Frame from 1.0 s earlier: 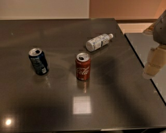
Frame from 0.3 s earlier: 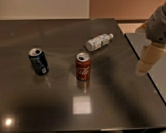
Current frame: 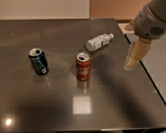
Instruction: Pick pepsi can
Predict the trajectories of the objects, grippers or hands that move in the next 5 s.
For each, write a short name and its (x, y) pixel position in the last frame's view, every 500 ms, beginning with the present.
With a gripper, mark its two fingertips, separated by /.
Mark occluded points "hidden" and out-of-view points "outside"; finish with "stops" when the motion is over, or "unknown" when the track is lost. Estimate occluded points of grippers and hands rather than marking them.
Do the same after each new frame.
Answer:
robot gripper with beige fingers: (128, 68)/(126, 28) (110, 62)/(109, 25) (92, 58)/(94, 24) (80, 60)/(83, 27) (68, 62)/(72, 30) (57, 65)/(62, 33) (48, 69)/(54, 37) (43, 71)/(49, 41) (38, 72)/(45, 43) (36, 72)/(43, 44) (36, 68)/(42, 46)

